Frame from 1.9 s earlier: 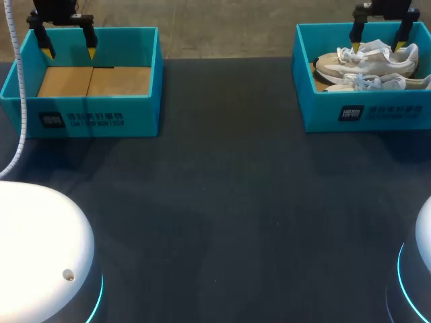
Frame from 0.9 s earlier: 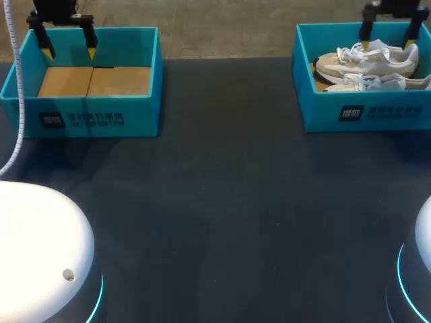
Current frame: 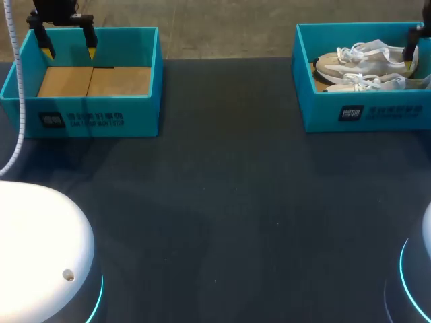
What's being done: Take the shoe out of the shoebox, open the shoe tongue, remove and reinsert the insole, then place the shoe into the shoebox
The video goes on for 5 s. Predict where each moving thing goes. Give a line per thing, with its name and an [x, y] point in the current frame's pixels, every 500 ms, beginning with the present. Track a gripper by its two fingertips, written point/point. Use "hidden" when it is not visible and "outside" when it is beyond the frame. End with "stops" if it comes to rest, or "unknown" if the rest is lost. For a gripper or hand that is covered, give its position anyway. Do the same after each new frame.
white sneaker: [378, 90] [378, 90] [378, 90] [378, 90] [378, 90] [378, 90] [378, 90] [378, 73] [378, 56] [375, 41] [355, 46]
robot's right gripper: [409, 69]/outside [415, 77]/outside [425, 79]/outside [428, 82]/outside [428, 86]/outside [424, 94]/outside [429, 97]/outside outside outside outside [419, 42]/[423, 41]

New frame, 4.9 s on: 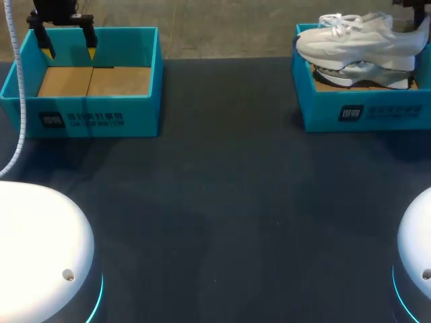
white sneaker: [363, 43] [325, 59] [279, 85] [254, 112] [237, 127] [233, 131] [223, 151] [218, 174] [224, 185] [226, 192] [226, 200]
robot's right gripper: [425, 39]/[429, 38] [390, 55]/[394, 55] [347, 81]/[351, 80] [321, 106]/[326, 106] [307, 125]/[312, 125] [306, 125]/[310, 125] [295, 144]/[300, 144] [288, 163]/[292, 163] [291, 179]/[295, 179] [291, 188]/[294, 188] [288, 193]/[292, 193]

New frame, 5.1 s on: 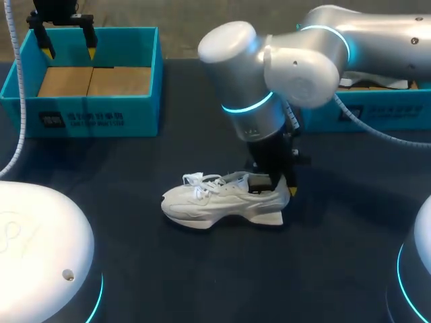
robot's right gripper: [289, 194]/[292, 194] [291, 198]/[295, 198] [288, 196]/[297, 195] [287, 190]/[303, 190] [263, 175]/[291, 169] [249, 162]/[283, 144] [255, 167]/[277, 141] [263, 168]/[273, 141] [286, 174]/[282, 142] [297, 179]/[293, 148] [300, 181]/[295, 149]

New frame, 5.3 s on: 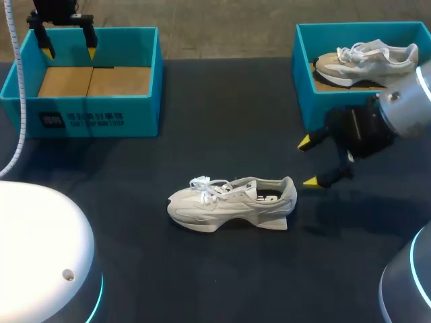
robot's right gripper: [306, 183]/[301, 151] [320, 199]/[318, 166] [321, 211]/[318, 179] [307, 215]/[306, 184] [293, 217]/[292, 186] [282, 215]/[281, 186] [273, 219]/[271, 189] [268, 222]/[267, 193] [268, 219]/[267, 192] stops

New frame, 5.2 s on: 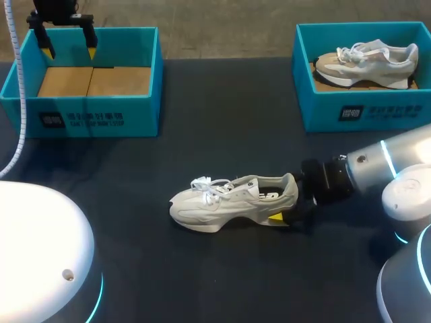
robot's left gripper: [56, 56]/[91, 56] [56, 56]/[91, 56] [58, 58]/[93, 56] [78, 74]/[114, 69] [119, 90]/[156, 88] [142, 117]/[180, 117] [173, 137]/[211, 142] [193, 149]/[231, 153] [211, 162]/[249, 165] [217, 171]/[254, 173] [222, 176]/[259, 178]

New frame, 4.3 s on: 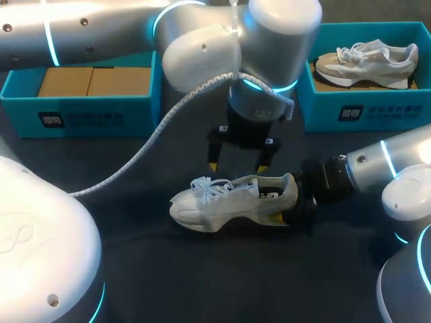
robot's left gripper: [217, 167]/[254, 169] [219, 174]/[256, 176] [224, 177]/[260, 178] [226, 180]/[262, 181] [224, 184]/[259, 188] [218, 184]/[252, 189] [222, 181]/[245, 184] [238, 175]/[240, 175] [223, 166]/[225, 167] [201, 170]/[203, 171] [183, 178]/[185, 179]

